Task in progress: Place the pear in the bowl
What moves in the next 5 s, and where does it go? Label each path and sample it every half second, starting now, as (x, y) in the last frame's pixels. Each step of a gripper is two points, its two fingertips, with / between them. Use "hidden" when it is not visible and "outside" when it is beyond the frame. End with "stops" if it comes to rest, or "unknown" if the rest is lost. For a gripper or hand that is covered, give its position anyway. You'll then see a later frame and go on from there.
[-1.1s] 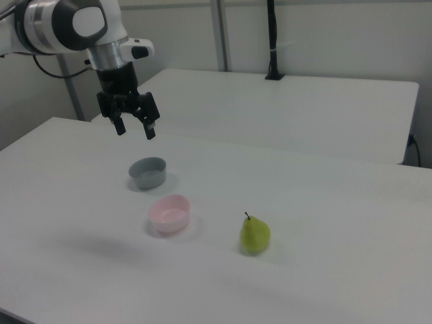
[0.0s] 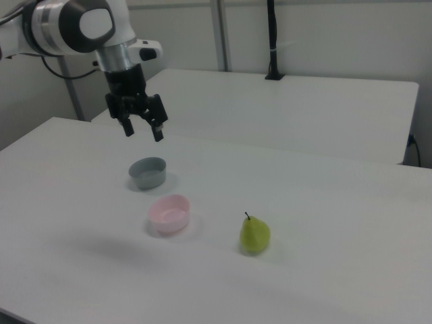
green pear: (255, 235) (255, 235) (255, 235) (255, 235) (255, 235) (255, 235) (255, 233) (253, 226) (246, 211) (228, 182) (208, 161)
gripper: (158, 139)/(131, 135) (203, 148)/(174, 143) (233, 161)/(200, 159) (243, 182)/(209, 179) (258, 210)/(224, 207) (266, 229)/(233, 226) (268, 234)/(237, 232) (267, 236)/(241, 235) (266, 210)/(238, 210) (251, 173)/(222, 171) (223, 161)/(196, 160)

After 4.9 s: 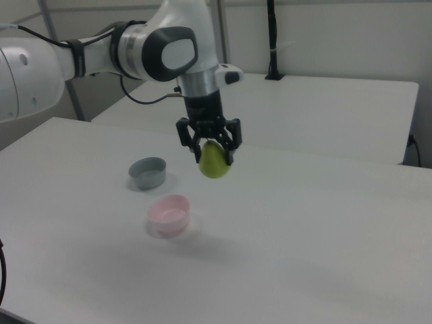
green pear: (215, 160) (185, 165) (155, 171) (157, 186) (164, 202) (166, 205) (168, 209) stops
gripper: (231, 164)/(203, 162) (194, 159)/(168, 158) (164, 172)/(140, 170) (169, 189)/(145, 187) (176, 204)/(154, 202) (177, 208)/(155, 205) (180, 209)/(158, 206) (182, 206)/(155, 203) (181, 191)/(153, 189) (169, 147)/(142, 143) (150, 125)/(122, 122)

